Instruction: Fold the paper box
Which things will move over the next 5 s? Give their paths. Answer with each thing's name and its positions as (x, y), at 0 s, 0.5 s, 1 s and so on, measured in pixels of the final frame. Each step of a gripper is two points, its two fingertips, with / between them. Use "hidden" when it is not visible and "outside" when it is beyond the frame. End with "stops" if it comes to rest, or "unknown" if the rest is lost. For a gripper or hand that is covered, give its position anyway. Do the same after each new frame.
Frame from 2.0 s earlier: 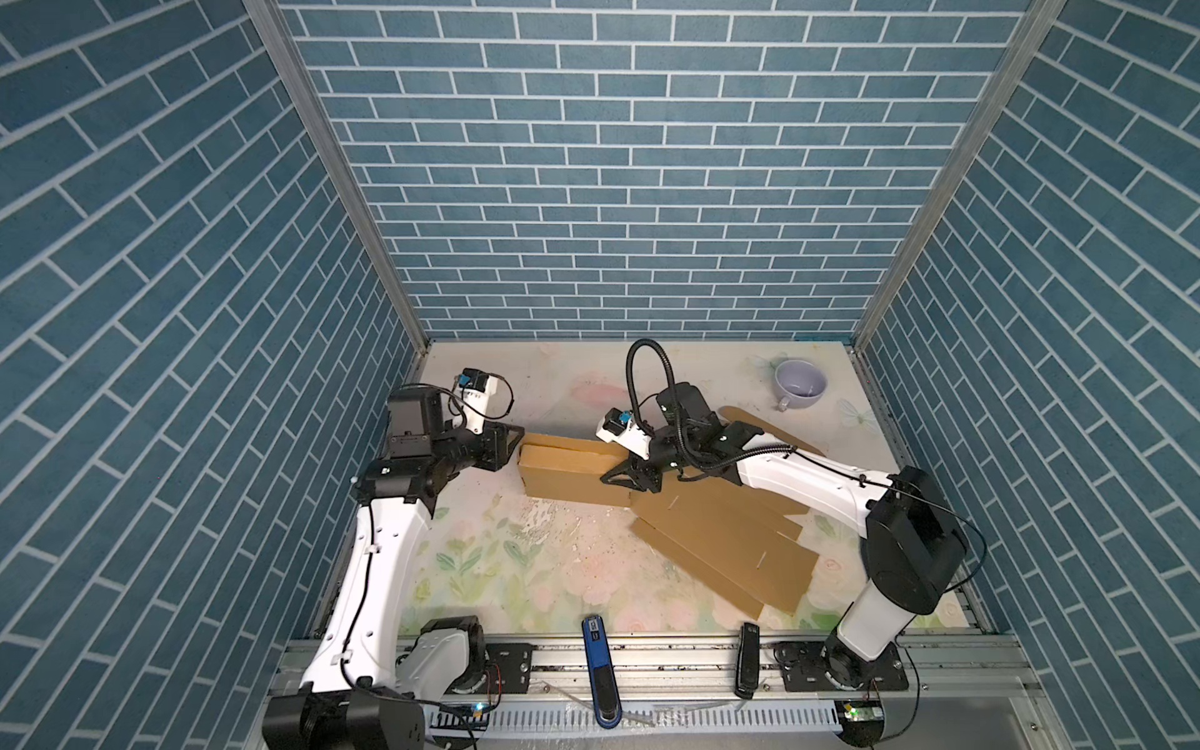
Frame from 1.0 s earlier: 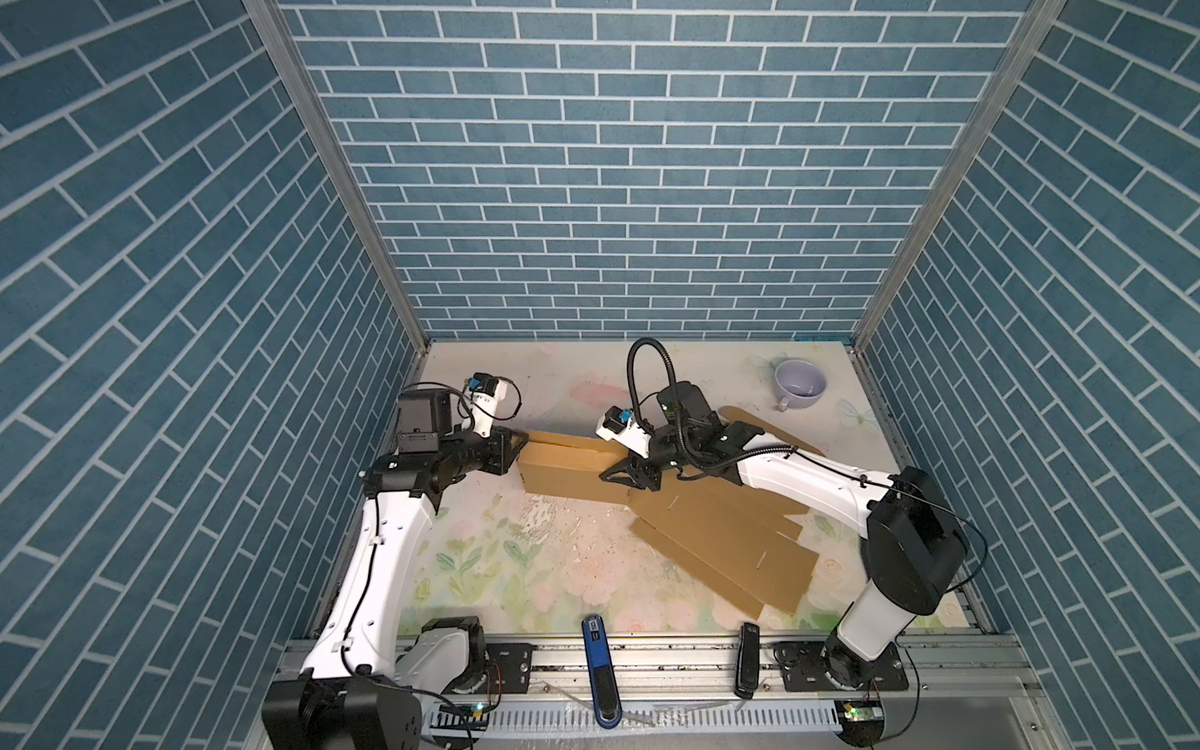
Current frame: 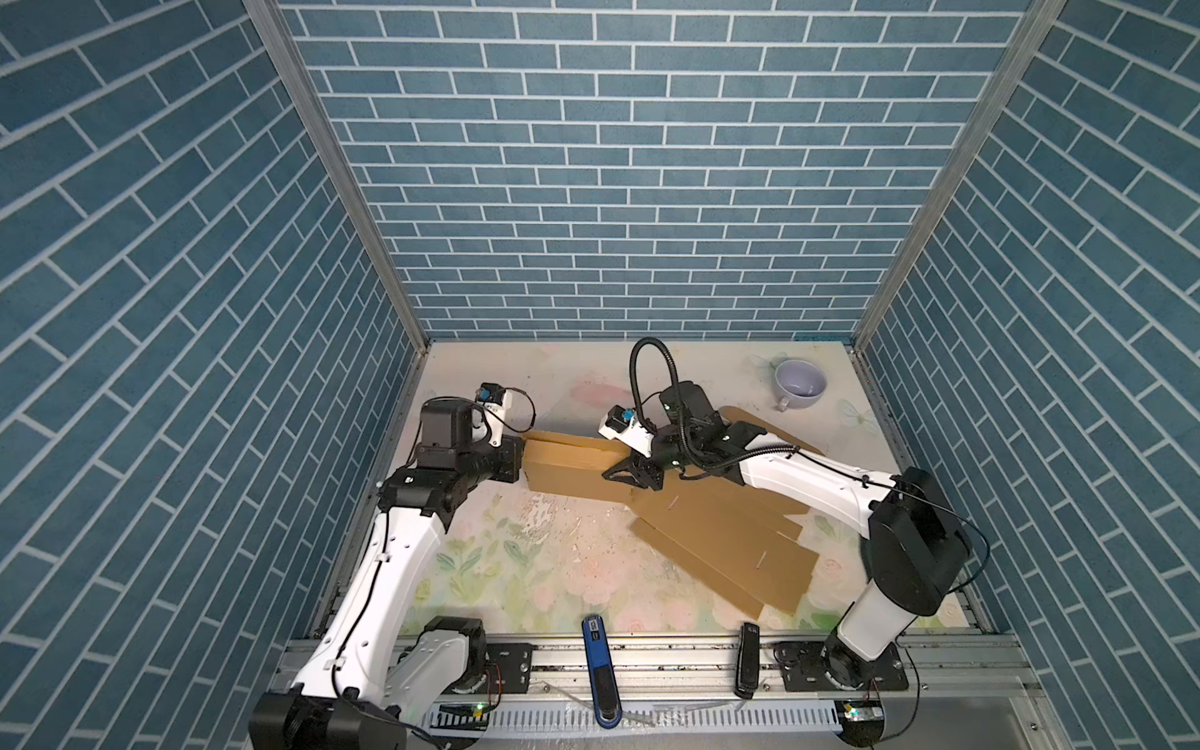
robot's left gripper: (522, 444)/(523, 444) (524, 452)/(525, 452) (521, 454)/(522, 454) (517, 467)/(517, 467) (515, 467)/(516, 467) (510, 468)/(511, 468) (514, 466)/(515, 466) stops
robot's right gripper: (604, 476)/(607, 459) (605, 481)/(608, 464) (600, 481)/(603, 465) (597, 486)/(600, 471) (597, 486)/(600, 469) (601, 476)/(606, 452) (627, 460)/(632, 443) (635, 454)/(637, 448) (628, 458)/(630, 454) (625, 459)/(626, 456) (632, 453)/(635, 449)

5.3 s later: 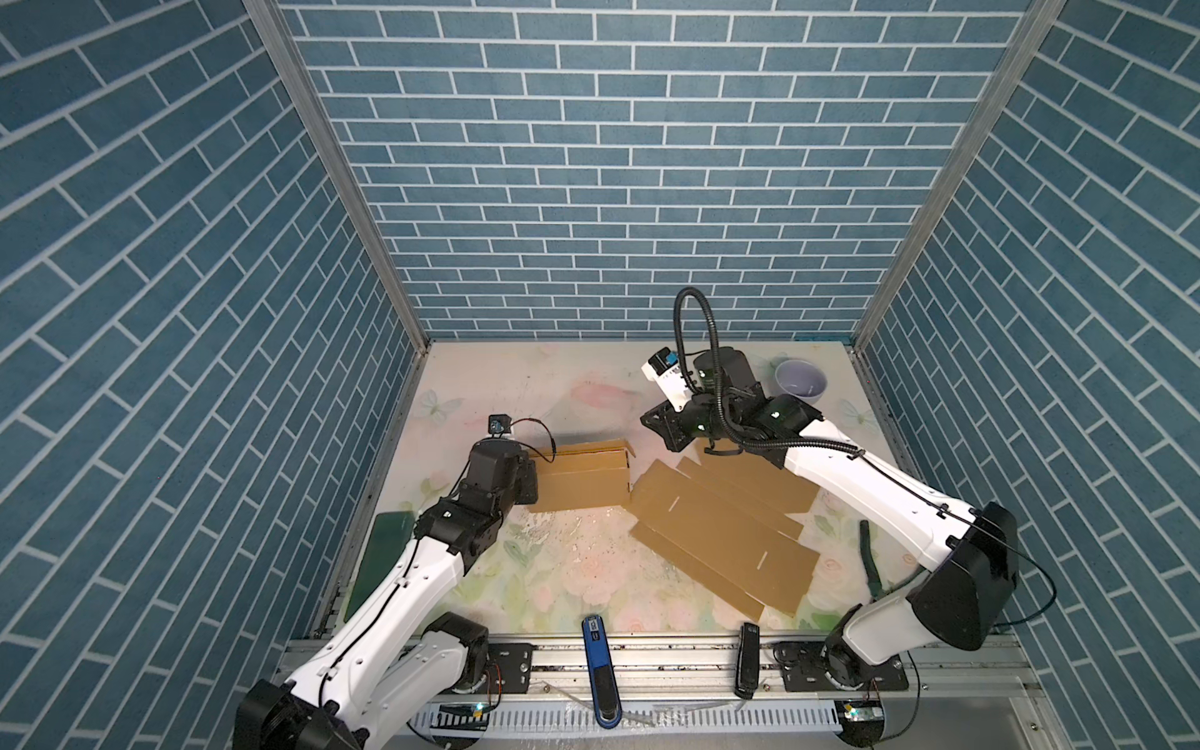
robot's right gripper: (642, 421)/(645, 418) (635, 451)/(639, 449) (630, 448)/(634, 446) (629, 450)/(634, 447) (626, 448)/(632, 445) (627, 448)/(629, 447) stops

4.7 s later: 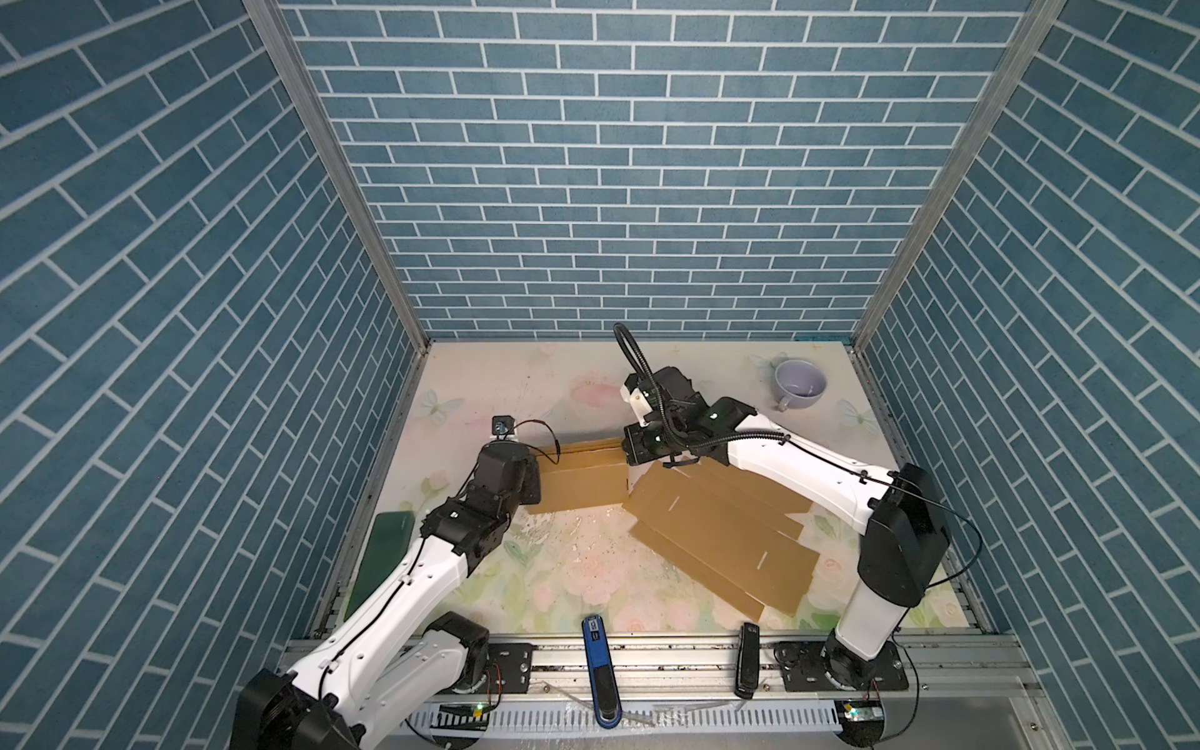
robot's right gripper: (622, 447)/(623, 447) (622, 447)/(622, 447) (620, 448)/(621, 448) (620, 455)/(623, 454) (618, 464)/(634, 457) (631, 482)/(651, 454) (628, 477)/(635, 437) (610, 462)/(614, 424) (604, 468)/(607, 436) stops

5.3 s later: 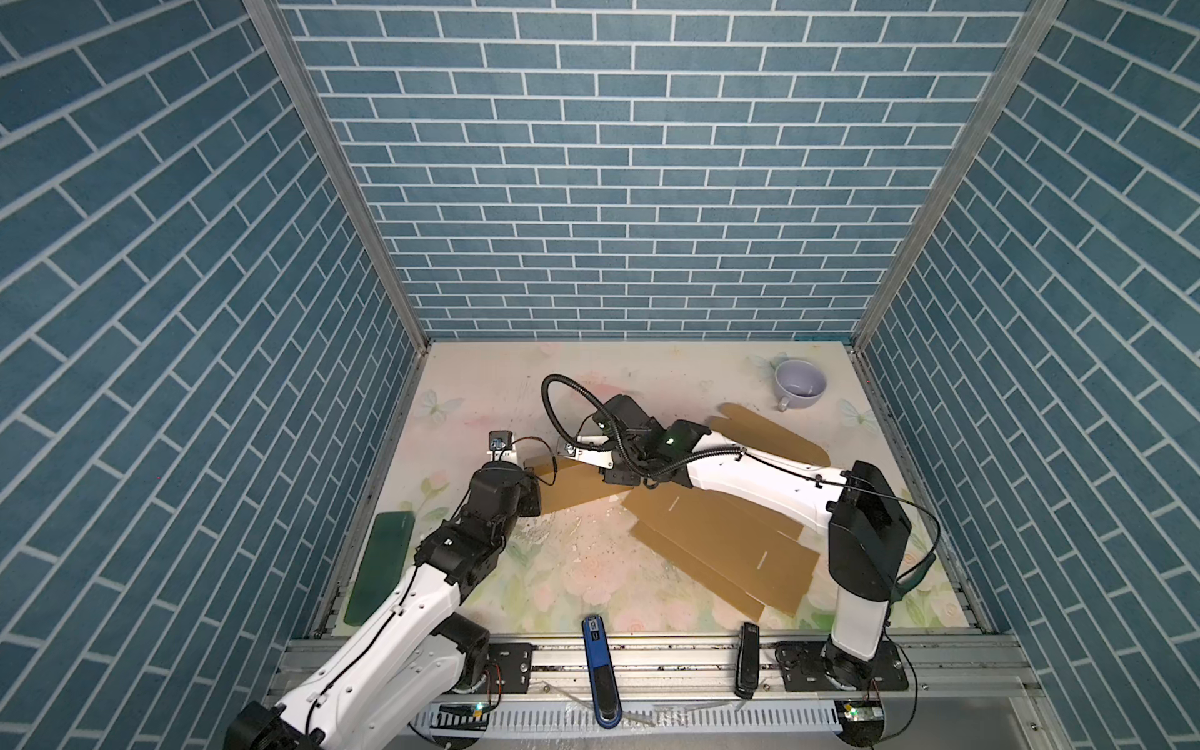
robot's left gripper: (516, 473)/(534, 472) (519, 492)/(543, 493) (487, 477)/(529, 471) (498, 456)/(526, 443) (512, 464)/(534, 454) (510, 466)/(531, 457) (507, 467)/(528, 458) (506, 470)/(528, 461) (505, 474)/(527, 465) (501, 484)/(522, 475) (503, 515)/(523, 505)
robot's right gripper: (602, 462)/(604, 445) (598, 459)/(600, 444) (596, 458)/(598, 445) (596, 459)/(598, 446) (595, 459)/(597, 447) (592, 468)/(599, 442) (611, 412)/(633, 401) (609, 442)/(629, 444) (609, 458)/(623, 461) (606, 462)/(613, 463) (609, 491)/(617, 489)

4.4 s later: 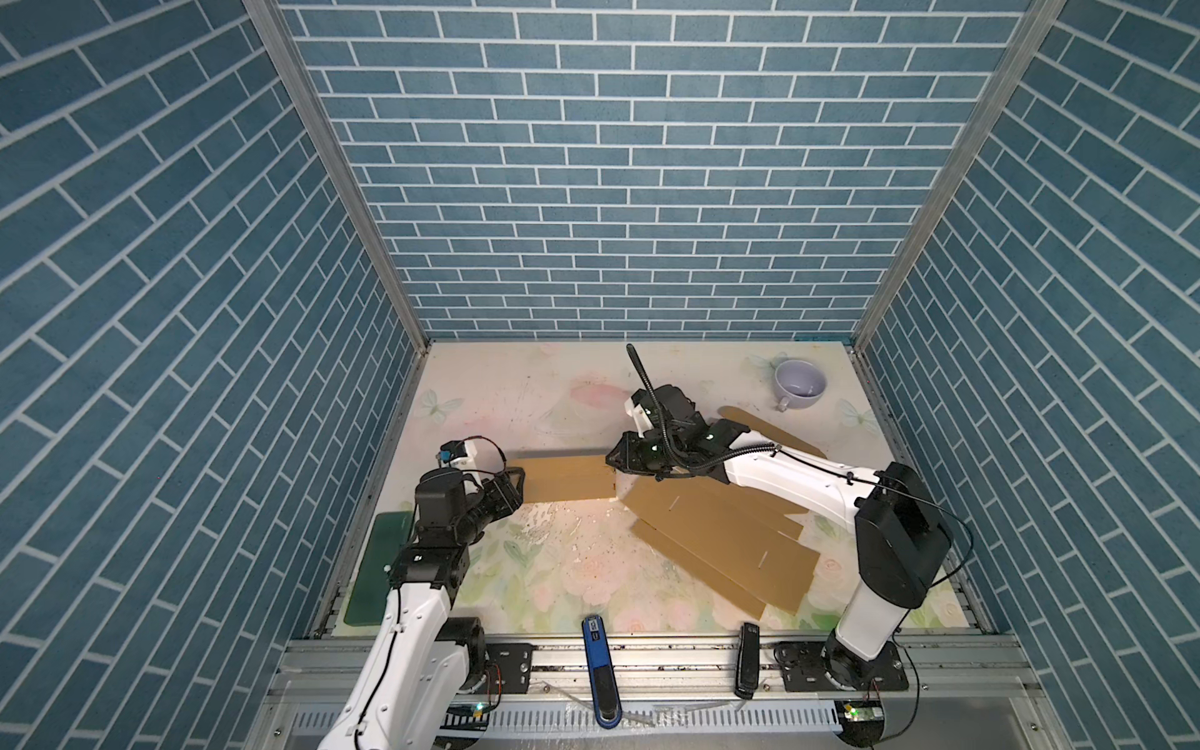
folded brown cardboard box: (564, 478) (562, 487) (561, 493) (561, 493) (557, 488) (538, 463) (521, 441) stops
robot's left gripper: (501, 482)/(523, 473) (502, 510)/(522, 500) (504, 503)/(525, 491) (507, 511)/(533, 498) (508, 509)/(533, 496) (490, 473)/(516, 459) (471, 434)/(502, 419) (582, 438)/(615, 439) (660, 440)/(687, 453) (691, 434)/(715, 445) (700, 442)/(719, 448)
robot's right gripper: (607, 461)/(614, 462) (608, 487)/(615, 486) (605, 470)/(614, 468) (600, 472)/(619, 470) (596, 483)/(612, 483) (566, 444)/(580, 445) (597, 420)/(620, 423) (696, 453)/(724, 457) (749, 476)/(778, 487) (769, 481)/(796, 495) (775, 478)/(801, 493)

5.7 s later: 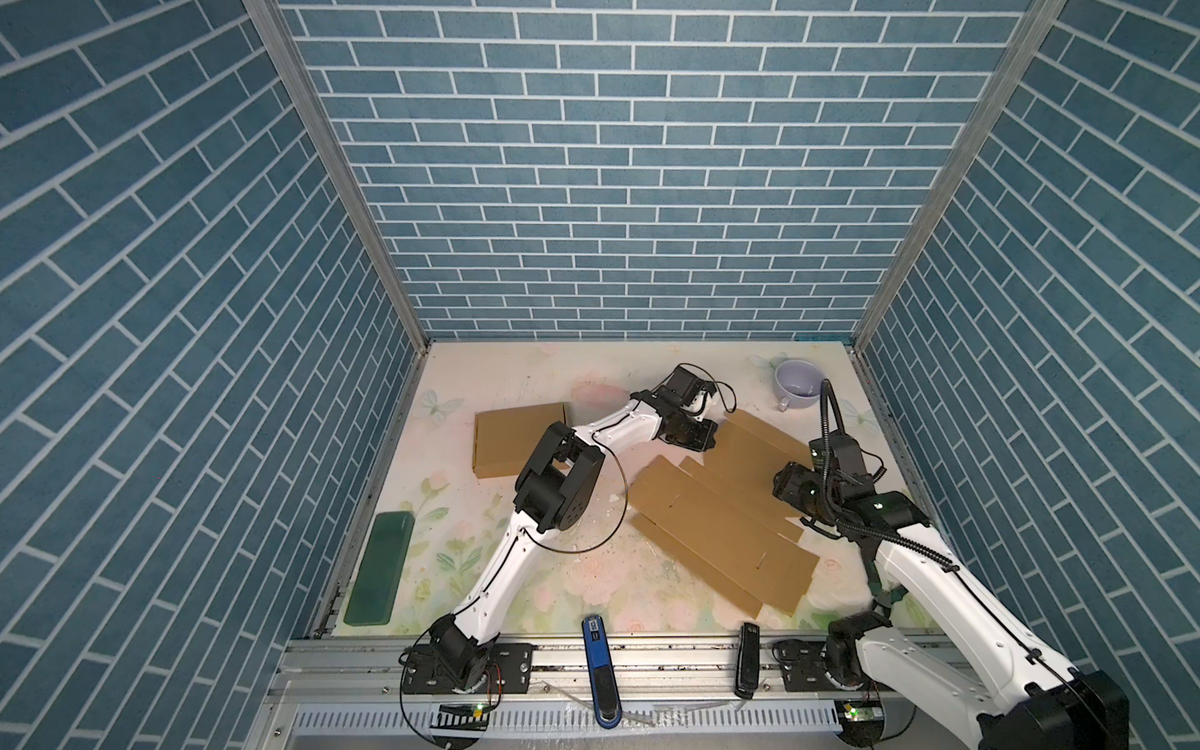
flat die-cut cardboard sheet: (733, 506) (699, 483) (658, 445) (624, 421) (616, 420) (613, 426) (618, 447) (645, 448) (653, 470) stops
robot's left gripper: (712, 443)/(712, 443) (659, 426)/(659, 426) (600, 406)/(601, 406) (566, 403)/(567, 403) (564, 407)/(564, 407) (562, 417)/(566, 414) (539, 435)/(561, 422) (557, 371)/(585, 371) (617, 364)/(634, 376) (632, 370)/(643, 379) (638, 377)/(639, 378)
robot's right gripper: (778, 477)/(803, 492) (767, 480)/(790, 493) (751, 464)/(771, 478) (713, 467)/(730, 488) (673, 462)/(685, 483) (660, 458)/(663, 463) (673, 448)/(674, 448) (700, 418)/(700, 418) stops

